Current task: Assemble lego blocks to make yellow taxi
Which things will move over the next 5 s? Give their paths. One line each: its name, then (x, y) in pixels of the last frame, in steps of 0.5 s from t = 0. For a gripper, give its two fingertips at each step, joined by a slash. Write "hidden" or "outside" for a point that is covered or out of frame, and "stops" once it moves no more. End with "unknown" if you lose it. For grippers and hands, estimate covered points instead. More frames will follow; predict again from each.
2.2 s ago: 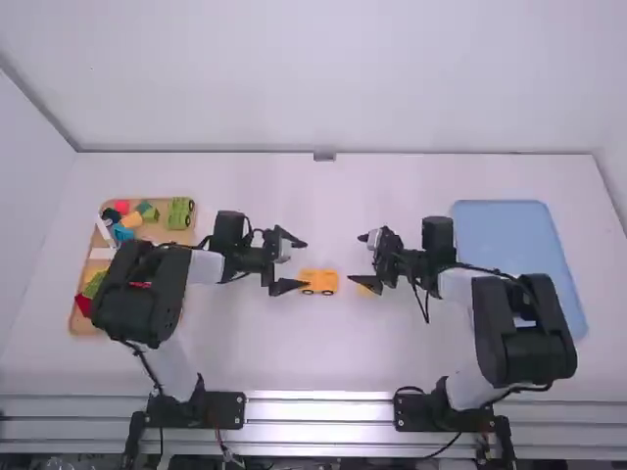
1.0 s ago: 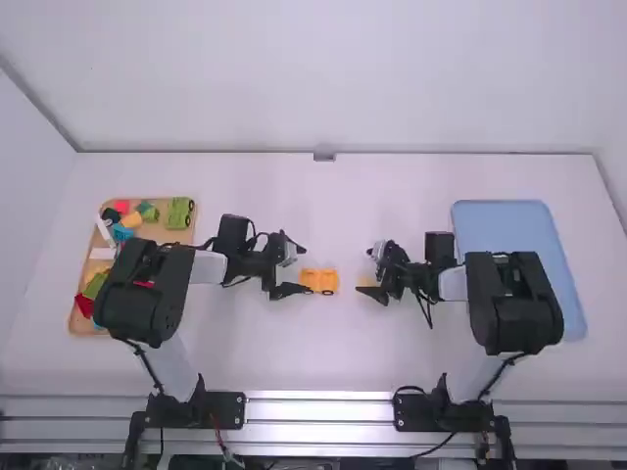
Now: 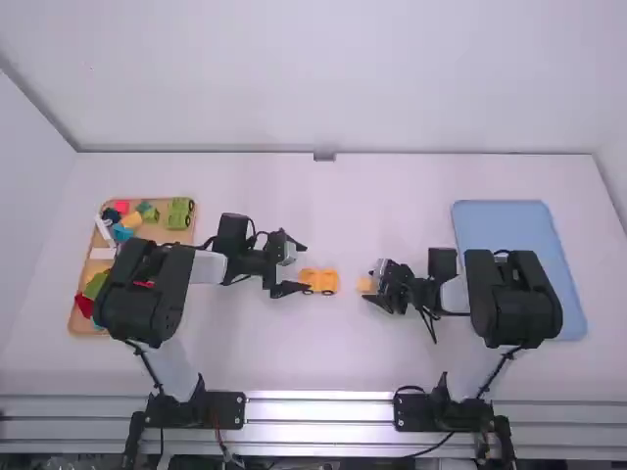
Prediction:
small yellow lego block: (366, 284) (366, 284) (359, 282) (346, 279) (334, 276) (330, 278) stops
robot's left gripper: (307, 250)/(310, 286) (307, 252)/(310, 288) (313, 257)/(315, 293) (314, 267)/(316, 296) (315, 272)/(316, 292) stops
robot's right gripper: (362, 295)/(369, 273) (360, 293)/(363, 280) (362, 280)/(364, 270) (344, 283)/(345, 272) (331, 282)/(332, 271) (329, 283)/(329, 272) (328, 282)/(327, 271) (328, 284)/(328, 273) (326, 285)/(327, 265) (333, 286)/(334, 261) (328, 286)/(328, 272)

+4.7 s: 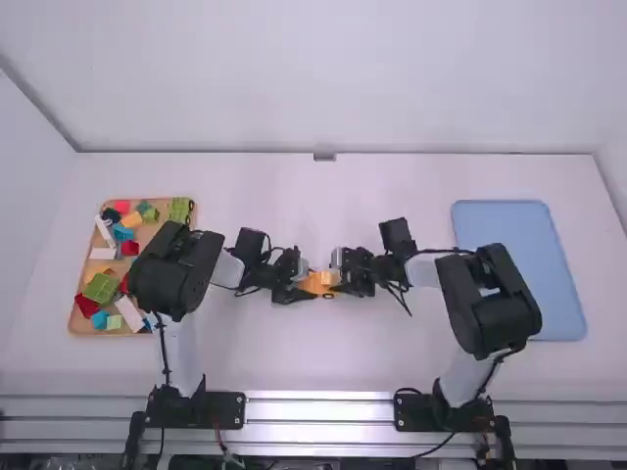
robot's left gripper: (315, 275)/(316, 296) (315, 275)/(316, 296) (316, 276)/(316, 296) (315, 277)/(316, 297) (315, 277)/(316, 297) (316, 277)/(315, 298) (317, 279)/(317, 299) (317, 273)/(317, 294) (317, 260)/(318, 297) (253, 218)/(269, 246) (186, 216)/(227, 220)
robot's right gripper: (330, 287)/(330, 267) (328, 284)/(328, 272) (326, 287)/(326, 274) (325, 290)/(325, 269) (333, 272)/(333, 272) (322, 283)/(322, 283) (328, 284)/(328, 284) (327, 266)/(329, 227) (319, 264)/(320, 224) (317, 249)/(322, 209) (298, 232)/(306, 191)

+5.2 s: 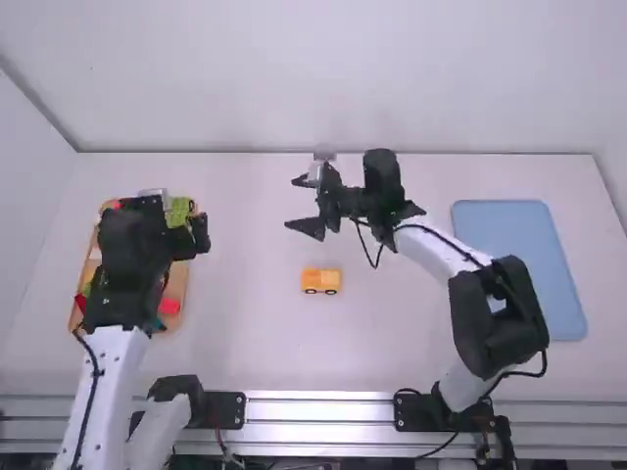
robot's left gripper: (165, 219)/(209, 216) (94, 274)/(129, 236) (41, 290)/(65, 244) (48, 235)/(79, 197) (89, 204)/(125, 183) (107, 214)/(139, 215) (123, 212)/(142, 224) (128, 222)/(141, 232) (129, 226)/(138, 233) (133, 226)/(142, 231) (144, 192)/(153, 199)
robot's right gripper: (288, 225)/(293, 185) (261, 226)/(265, 184) (257, 228)/(262, 186) (257, 226)/(263, 184) (257, 224)/(265, 183) (257, 224)/(265, 183) (256, 223)/(265, 183) (257, 219)/(268, 181) (258, 218)/(270, 180) (258, 216)/(272, 179) (268, 208)/(283, 173)

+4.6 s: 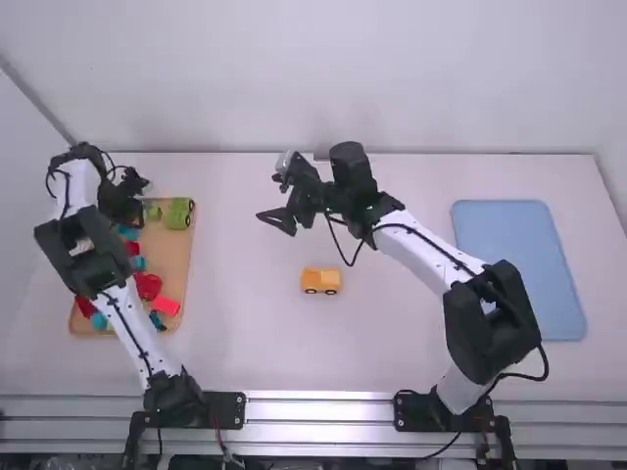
curved yellow lego block: hidden (197, 185) (246, 188) (287, 202) (290, 201) (289, 202) (293, 203) (312, 200) hidden hidden (283, 276)
robot's left gripper: (131, 222)/(140, 226) (160, 190)/(168, 198) (262, 178)/(266, 193) (292, 197)/(294, 210) (293, 199)/(295, 212) (293, 201)/(296, 214) (291, 192)/(298, 232) (253, 208)/(282, 227) (204, 191)/(245, 199) (144, 226)/(195, 218) (112, 259)/(159, 234)
robot's right gripper: (258, 215)/(272, 178) (272, 206)/(288, 172) (291, 208)/(294, 167) (299, 222)/(291, 182) (289, 214)/(285, 188) (282, 212)/(280, 194) (281, 200)/(281, 188) (307, 200)/(314, 192) (319, 240)/(327, 233) (269, 247)/(273, 238) (272, 281)/(274, 272)

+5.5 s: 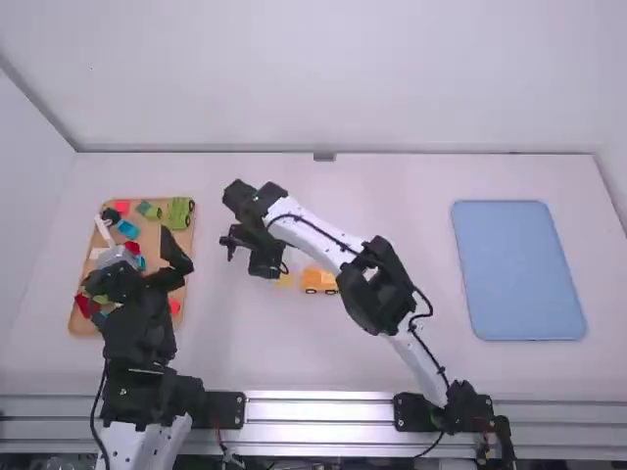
curved yellow lego block: (284, 280) (284, 280) (284, 280) (284, 280) (284, 280) (284, 281) (284, 283) (289, 282) (302, 278) (311, 275) (310, 278)
robot's left gripper: (118, 249)/(165, 228) (148, 225)/(196, 214) (252, 213)/(277, 246) (289, 253)/(290, 288) (289, 254)/(287, 291) (286, 260)/(286, 296) (286, 276)/(286, 290) (286, 285)/(286, 295) (304, 261)/(304, 272) (311, 270)/(311, 281) (311, 275)/(311, 285)
robot's right gripper: (268, 274)/(275, 239) (281, 202)/(299, 160) (317, 237)/(343, 203) (334, 261)/(348, 223) (332, 267)/(342, 230) (325, 270)/(334, 231) (326, 270)/(335, 231) (330, 277)/(339, 239) (318, 292)/(321, 256) (321, 291)/(322, 271) (321, 293)/(322, 272)

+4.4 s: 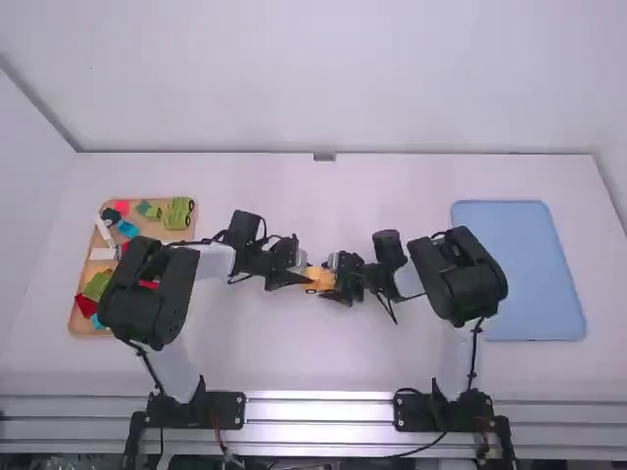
robot's left gripper: (312, 269)/(311, 279) (310, 274)/(310, 284) (311, 274)/(311, 285) (319, 270)/(317, 300) (312, 264)/(312, 266) (317, 282)/(317, 282) (310, 272)/(311, 273) (282, 213)/(297, 253) (267, 204)/(293, 236) (164, 218)/(213, 212) (82, 276)/(126, 239)
robot's right gripper: (319, 294)/(322, 264) (321, 293)/(322, 272) (321, 293)/(322, 272) (320, 294)/(321, 273) (320, 294)/(321, 273) (321, 294)/(322, 273) (320, 294)/(321, 273) (321, 295)/(325, 260) (322, 245)/(331, 201) (268, 230)/(272, 186) (231, 239)/(229, 195)

